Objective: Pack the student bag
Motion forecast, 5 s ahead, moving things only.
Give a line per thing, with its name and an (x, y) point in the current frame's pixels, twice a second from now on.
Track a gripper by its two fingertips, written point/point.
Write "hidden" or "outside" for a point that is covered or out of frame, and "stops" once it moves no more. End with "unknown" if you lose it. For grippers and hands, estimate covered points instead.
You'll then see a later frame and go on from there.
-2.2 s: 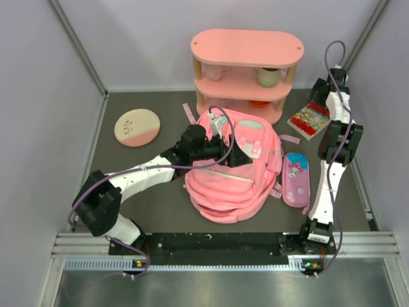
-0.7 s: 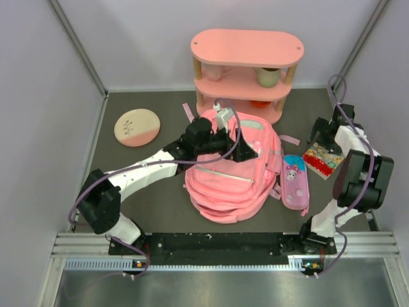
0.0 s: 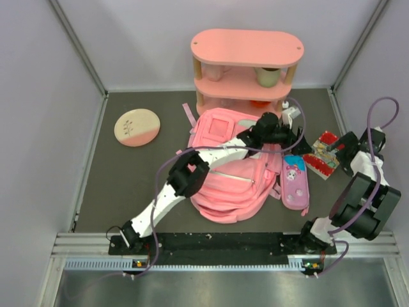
red illustrated book: (325, 155) (325, 155) (323, 151) (321, 148) (320, 146) (318, 146) (318, 146) (318, 146) (317, 147) (302, 156) (299, 159)
pink and blue pencil case: (295, 182) (295, 182) (295, 182) (295, 182) (294, 183) (293, 185) (293, 185) (293, 185) (293, 185) (290, 198) (289, 201)
robot's left gripper: (302, 144)/(314, 150) (300, 149)/(312, 152) (301, 150)/(312, 149) (301, 152)/(312, 151) (299, 153)/(310, 152) (290, 136)/(303, 138) (293, 129)/(306, 132) (286, 146)/(299, 151) (289, 138)/(302, 145) (285, 137)/(298, 143) (281, 150)/(295, 153)
robot's right gripper: (328, 151)/(341, 167) (324, 153)/(335, 169) (319, 154)/(328, 166) (320, 160)/(321, 161) (320, 159)/(320, 159) (323, 150)/(323, 150) (325, 146)/(333, 156) (329, 124)/(338, 132) (320, 126)/(329, 132) (298, 132)/(307, 136) (314, 142)/(322, 151)

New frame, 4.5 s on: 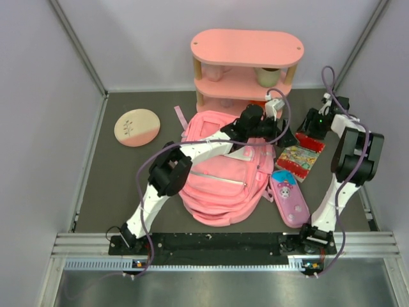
red illustrated book: (300, 157) (299, 159) (300, 160) (300, 160) (300, 160) (300, 159) (301, 157) (302, 155) (303, 133) (268, 137) (258, 156)
robot's left gripper: (286, 137)/(299, 143) (281, 150)/(295, 153) (289, 154)/(303, 157) (284, 155)/(300, 158) (280, 156)/(297, 159) (282, 157)/(297, 159) (283, 157)/(296, 158) (284, 158)/(299, 160) (272, 129)/(289, 134) (242, 146)/(258, 150) (237, 139)/(250, 143)
robot's right gripper: (298, 132)/(307, 136) (313, 144)/(321, 154) (307, 154)/(314, 165) (317, 157)/(324, 169) (309, 162)/(316, 174) (305, 161)/(310, 170) (306, 157)/(308, 159) (309, 158)/(309, 158) (312, 135)/(312, 135) (278, 142)/(278, 142) (269, 159)/(269, 159)

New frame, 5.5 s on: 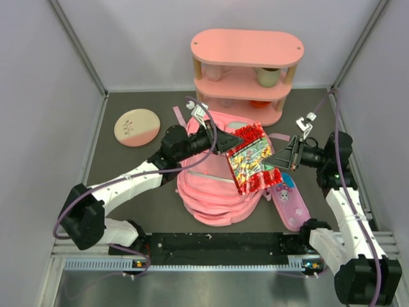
red illustrated book: (253, 159) (216, 158) (217, 145) (225, 146) (228, 151) (242, 157) (266, 159) (278, 161) (277, 169) (276, 171) (273, 178)
robot's left gripper: (241, 139)/(243, 140) (205, 142)/(207, 142) (200, 132)/(201, 131) (206, 131)/(207, 130) (209, 135)/(210, 135) (196, 153)/(211, 151) (190, 211)/(207, 210) (193, 210)/(210, 208) (193, 201)/(207, 199) (199, 204)/(207, 203) (208, 200)/(208, 200)
robot's right gripper: (263, 160)/(263, 160) (266, 149)/(276, 153) (252, 172)/(256, 178) (237, 160)/(239, 167) (236, 156)/(235, 158) (260, 159)/(261, 160) (284, 166)/(286, 167) (283, 168)/(285, 169) (282, 174)/(283, 176) (282, 176)/(284, 177) (281, 181)/(283, 182)

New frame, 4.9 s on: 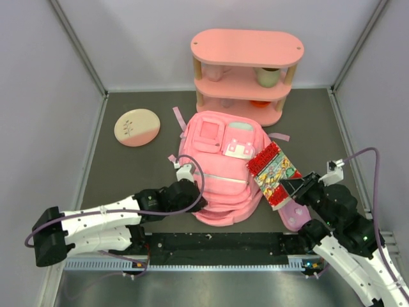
pink backpack: (224, 167) (229, 163) (233, 159) (237, 159) (238, 163) (237, 164) (236, 164) (236, 165) (234, 164) (227, 164) (227, 166)
red illustrated book: (275, 175) (263, 190) (252, 205) (248, 195) (252, 179) (250, 174) (247, 169) hidden hidden hidden hidden
robot's left gripper: (206, 202)/(206, 202) (218, 164)/(218, 164) (226, 158)/(226, 158) (231, 162)/(231, 162) (237, 165)/(237, 165) (238, 167)/(238, 167) (232, 164)/(232, 164) (232, 167)/(232, 167) (225, 168)/(225, 168) (210, 174)/(210, 174) (187, 187)/(205, 189)
robot's right gripper: (281, 180)/(283, 181) (290, 195)/(291, 195) (266, 217)/(266, 217) (257, 194)/(258, 196) (263, 176)/(263, 178) (255, 163)/(255, 165) (245, 161)/(249, 174) (250, 172)/(250, 173) (243, 163)/(248, 174) (257, 182)/(262, 189) (264, 179)/(280, 190)

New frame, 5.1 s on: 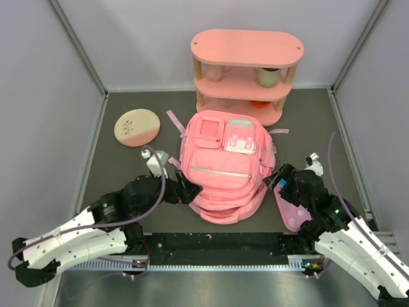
pink backpack: (227, 166) (227, 166) (227, 166) (220, 168) (204, 173) (204, 168) (204, 169) (204, 167) (207, 165) stops
robot's left gripper: (183, 185)/(201, 187) (170, 171)/(191, 169) (185, 168)/(200, 166) (193, 174)/(195, 173) (182, 185)/(184, 184) (187, 191)/(200, 188) (175, 191)/(195, 189) (166, 191)/(187, 188) (166, 187)/(186, 184) (168, 183)/(186, 176) (181, 176)/(184, 175)
robot's right gripper: (264, 180)/(281, 190) (255, 181)/(272, 191) (248, 187)/(264, 197) (242, 190)/(252, 194) (228, 163)/(238, 166) (241, 160)/(257, 163) (237, 204)/(251, 209) (234, 204)/(247, 210) (251, 186)/(256, 189) (241, 196)/(251, 196) (213, 223)/(228, 219)

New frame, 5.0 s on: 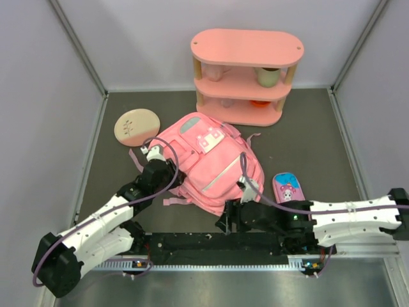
pink backpack: (207, 165) (210, 165) (214, 166) (216, 166) (206, 155) stops
robot's left gripper: (179, 177)/(185, 175) (184, 176)/(185, 175) (187, 177)/(188, 176) (188, 176)/(189, 176) (188, 176)/(189, 175) (192, 184)/(199, 180) (194, 186)/(202, 181) (194, 185)/(202, 181) (194, 185)/(201, 182) (192, 183)/(195, 182) (186, 182)/(189, 181)
robot's right gripper: (216, 223)/(231, 219) (203, 215)/(215, 215) (190, 218)/(199, 218) (196, 209)/(203, 211) (212, 187)/(221, 189) (215, 204)/(225, 204) (209, 192)/(219, 193) (210, 193)/(215, 194) (214, 193)/(215, 193) (228, 193)/(228, 193) (241, 193)/(241, 193)

